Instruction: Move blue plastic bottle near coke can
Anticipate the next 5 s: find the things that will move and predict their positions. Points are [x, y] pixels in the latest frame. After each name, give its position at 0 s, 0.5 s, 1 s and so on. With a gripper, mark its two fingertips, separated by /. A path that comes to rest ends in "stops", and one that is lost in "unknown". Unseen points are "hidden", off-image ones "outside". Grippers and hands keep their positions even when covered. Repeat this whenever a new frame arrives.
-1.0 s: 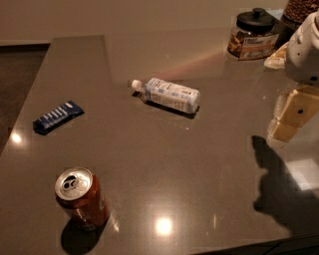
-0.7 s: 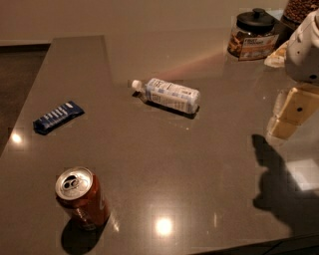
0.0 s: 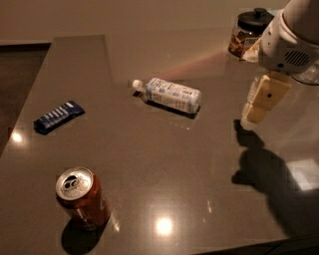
blue-labeled plastic bottle: [168, 95] [168, 95] [168, 95] [168, 95] [167, 95] [167, 96] [166, 96] [166, 96] [166, 96] [171, 104] [179, 118]
robot gripper: [247, 127]/[246, 111] [215, 120]/[216, 105] [196, 116]/[201, 101] [184, 115]/[194, 97] [179, 113]/[189, 95] [178, 111]/[186, 93] [178, 109]/[183, 92] [178, 108]/[183, 91] [178, 109]/[183, 92] [186, 118]/[191, 100] [196, 134]/[201, 114]

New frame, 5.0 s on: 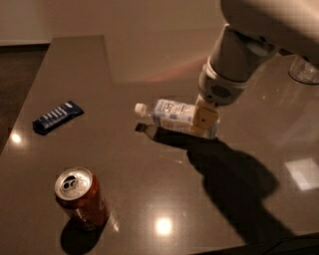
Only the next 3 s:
blue-labeled plastic bottle: [179, 118] [172, 134] [156, 145] [142, 152] [136, 158] [135, 164] [133, 170]
robot gripper: [196, 134]/[201, 114] [190, 151]/[195, 130] [174, 163]/[180, 141] [162, 170]/[167, 148] [158, 177]/[163, 154] [157, 183]/[162, 160] [157, 189]/[161, 165]

